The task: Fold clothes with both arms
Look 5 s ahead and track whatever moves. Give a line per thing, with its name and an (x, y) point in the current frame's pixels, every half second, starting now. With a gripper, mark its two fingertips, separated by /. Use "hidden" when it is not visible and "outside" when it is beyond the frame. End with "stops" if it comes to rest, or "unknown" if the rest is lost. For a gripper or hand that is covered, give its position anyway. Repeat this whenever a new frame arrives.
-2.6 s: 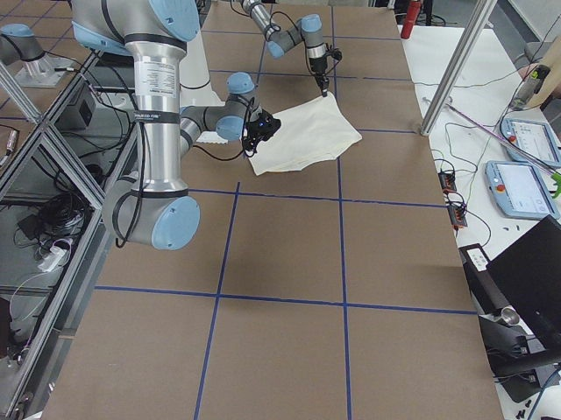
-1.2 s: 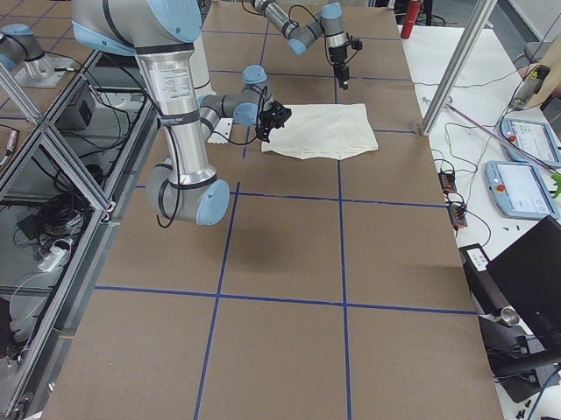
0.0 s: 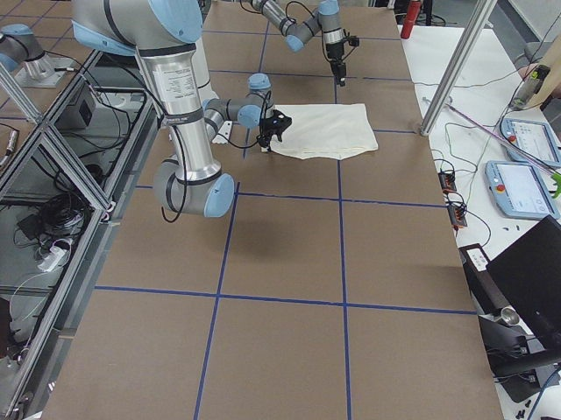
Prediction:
robot's left gripper: (339, 85)/(342, 87) (339, 85)/(342, 87) (339, 85)/(342, 87) (324, 90)/(329, 92) (288, 101)/(293, 103) (270, 105)/(276, 108) (262, 105)/(267, 109) (262, 108)/(264, 109) (261, 100)/(261, 100) (246, 88)/(247, 88) (272, 81)/(272, 81)
robot's right gripper: (280, 141)/(269, 151) (277, 146)/(272, 150) (275, 146)/(274, 147) (272, 140)/(271, 141) (270, 139)/(269, 140) (269, 140)/(269, 140) (269, 139)/(268, 140) (269, 139)/(268, 140) (267, 138)/(266, 139) (257, 127)/(256, 128) (281, 121)/(280, 122)

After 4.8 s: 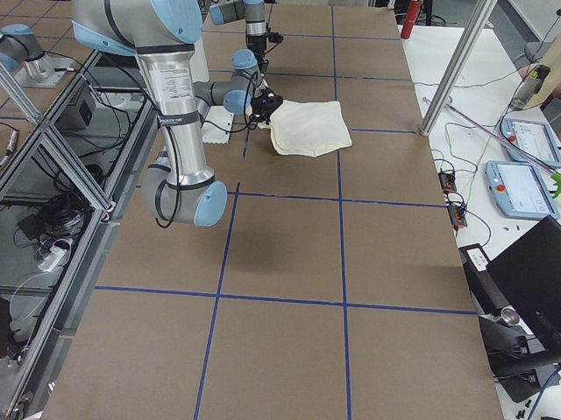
cream cloth garment: (307, 126) (315, 128) (319, 129) (322, 129) (323, 129) (324, 129) (325, 128) stops
robot's left gripper: (260, 84)/(260, 84) (288, 78)/(288, 78) (307, 82)/(307, 83) (311, 83)/(311, 83) (311, 82)/(311, 83) (317, 79)/(318, 79) (330, 84)/(330, 84) (346, 87)/(347, 88) (346, 82)/(348, 83) (338, 77)/(339, 78) (335, 77)/(337, 78)
robot's right gripper: (269, 123)/(268, 124) (302, 121)/(301, 122) (324, 124)/(323, 125) (328, 125)/(327, 126) (327, 124)/(326, 124) (333, 123)/(332, 124) (346, 127)/(345, 128) (360, 126)/(351, 135) (364, 117)/(352, 132) (353, 115)/(343, 129) (346, 122)/(338, 132)

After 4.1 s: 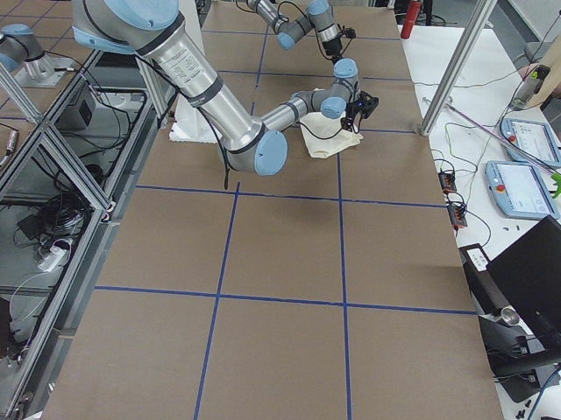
robot's left gripper: (344, 80)/(346, 82) (336, 77)/(338, 78) (335, 77)/(337, 78) (330, 83)/(332, 84) (317, 91)/(318, 93) (310, 96)/(310, 97) (314, 90)/(312, 91) (309, 96)/(303, 97) (306, 99)/(299, 100) (307, 102)/(300, 103) (311, 102)/(305, 103)
robot's right gripper: (362, 116)/(351, 131) (351, 116)/(340, 130) (345, 125)/(339, 133) (345, 132)/(345, 132) (346, 135)/(345, 135) (346, 136)/(345, 136) (347, 134)/(346, 135) stops

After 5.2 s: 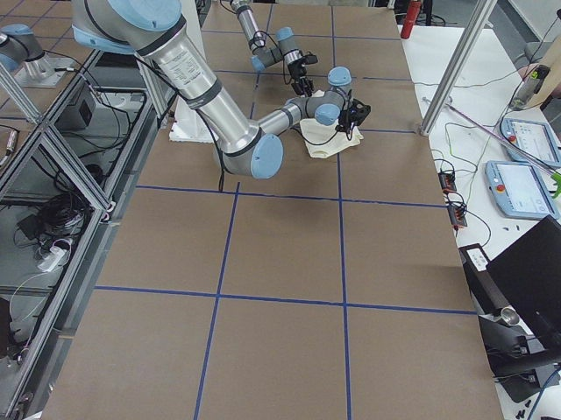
robot's left gripper: (312, 103)/(306, 104) (307, 103)/(306, 103) (302, 103)/(302, 103) (293, 107)/(293, 107) (292, 106)/(290, 106) (294, 96)/(290, 96) (299, 102)/(299, 102) (300, 107)/(300, 107) (300, 108)/(300, 108) (300, 106)/(300, 106) (306, 86)/(306, 86)
robot's right gripper: (349, 132)/(348, 133) (349, 133)/(348, 134) (349, 135)/(348, 136) (349, 136)/(348, 137) (348, 135)/(348, 136) (349, 131)/(346, 134) (350, 130)/(346, 135) (352, 133)/(349, 137) (352, 133)/(349, 137) (352, 137)/(349, 141) (357, 149)/(353, 155)

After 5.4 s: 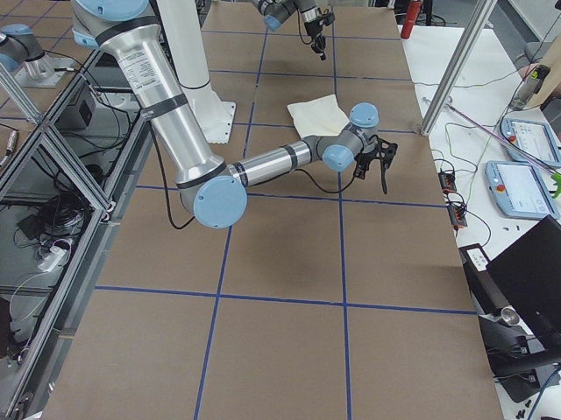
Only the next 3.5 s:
robot's left gripper: (323, 61)/(323, 61) (338, 22)/(338, 23) outside/(338, 1) outside outside outside stops
robot's right gripper: (365, 170)/(362, 178) (366, 206)/(365, 217) (332, 221)/(331, 245) (316, 228)/(314, 255) (315, 232)/(313, 258) stops

